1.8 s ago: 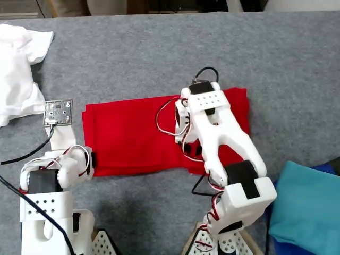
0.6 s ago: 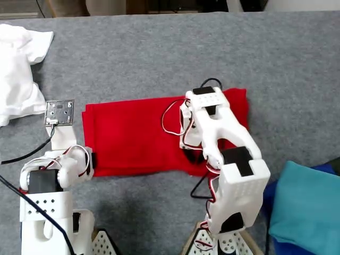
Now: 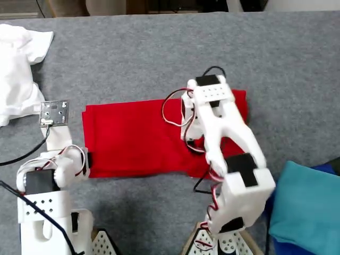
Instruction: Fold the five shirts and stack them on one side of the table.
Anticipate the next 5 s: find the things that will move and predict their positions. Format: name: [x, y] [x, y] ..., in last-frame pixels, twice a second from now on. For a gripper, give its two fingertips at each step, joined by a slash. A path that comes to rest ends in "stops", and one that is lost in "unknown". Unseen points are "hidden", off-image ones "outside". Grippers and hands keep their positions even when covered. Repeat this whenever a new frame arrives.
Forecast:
red shirt: [167, 137] [167, 137] [168, 138] [169, 140] [171, 143] [172, 144] [173, 136] [173, 128] [174, 124] stops
left gripper: [69, 157]/[73, 157] [68, 157]/[72, 157] [66, 158]/[71, 158] [66, 158]/[70, 158] [67, 154]/[72, 154] [77, 134]/[85, 134] [83, 122]/[90, 124] [88, 110]/[96, 115] [89, 102]/[98, 108] [87, 103]/[95, 107] [87, 105]/[94, 107]
right gripper: [201, 148]/[205, 147] [198, 157]/[202, 157] [195, 167]/[199, 166] [194, 172]/[200, 169] [200, 163]/[209, 157] [224, 118]/[235, 114] [225, 105]/[234, 103] [226, 93]/[234, 91] [230, 82]/[236, 81] [236, 78]/[240, 78] [237, 79]/[241, 79]

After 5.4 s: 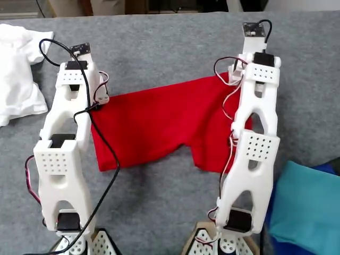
red shirt: [174, 122] [178, 116] [177, 114] [177, 113] stops
right gripper: [237, 81]/[241, 81] [245, 69]/[249, 70] [240, 67]/[246, 67] [235, 64]/[242, 64] [230, 63]/[240, 62] [230, 63]/[240, 62] [229, 63]/[240, 62] [228, 64]/[239, 63] [229, 67]/[239, 66] [231, 70]/[240, 69] [232, 68]/[239, 66]

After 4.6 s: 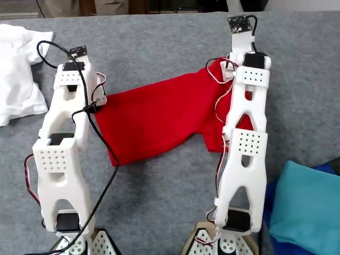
right gripper: [231, 70]/[240, 69] [233, 67]/[239, 66] [234, 59]/[242, 57] [232, 62]/[242, 60] [229, 64]/[240, 62] [229, 64]/[237, 62] [229, 64]/[234, 63] [228, 59]/[236, 57] [226, 61]/[235, 58] [227, 71]/[236, 65] [233, 83]/[239, 74]

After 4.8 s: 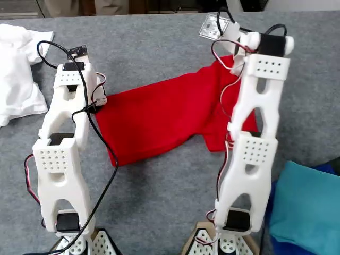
red shirt: [177, 110] [177, 110] [177, 110] [176, 110] [174, 108] [172, 105] [171, 103] [170, 102] stops
right gripper: [233, 74]/[240, 65] [232, 97]/[237, 87] [231, 119]/[234, 110] [231, 142]/[231, 132] [233, 121]/[233, 114] [235, 101]/[235, 95] [233, 86]/[233, 81] [225, 79]/[224, 74] [217, 73]/[216, 67] [230, 70]/[231, 60] [229, 72]/[235, 65]

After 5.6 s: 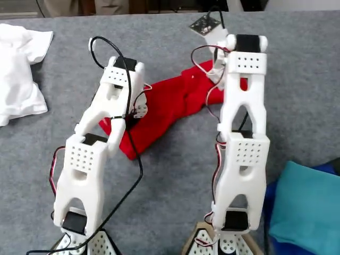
red shirt: [171, 101] [170, 99] [162, 92] stops
left gripper: [117, 127]/[121, 127] [103, 118]/[107, 118] [95, 84]/[99, 84] [91, 71]/[94, 71] [93, 94]/[96, 93] [95, 120]/[99, 118] [95, 117]/[98, 116] [93, 109]/[97, 109] [88, 72]/[92, 71] [88, 71]/[92, 70] [98, 96]/[102, 96]
right gripper: [222, 81]/[227, 76] [222, 87]/[226, 84] stops

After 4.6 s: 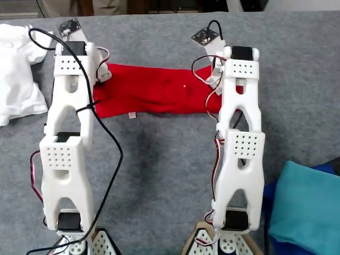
red shirt: [159, 90] [161, 90] [160, 90] [155, 82] [155, 82] [160, 88] [162, 92] stops
left gripper: [89, 76]/[93, 75] [100, 101]/[104, 101] [91, 99]/[94, 98] [85, 48]/[89, 47] [87, 41]/[91, 40] [88, 87]/[91, 87] [95, 123]/[98, 123] [89, 103]/[100, 97] [68, 95]/[80, 91] [51, 89]/[63, 86] outside
right gripper: [222, 89]/[225, 86] [222, 89]/[225, 86] [222, 89]/[225, 86] [222, 89]/[225, 86] [222, 89]/[225, 86] [222, 89]/[225, 86] [222, 89]/[225, 86] [222, 89]/[225, 86] [204, 76]/[210, 71] [185, 66]/[194, 60] [161, 67]/[171, 64]

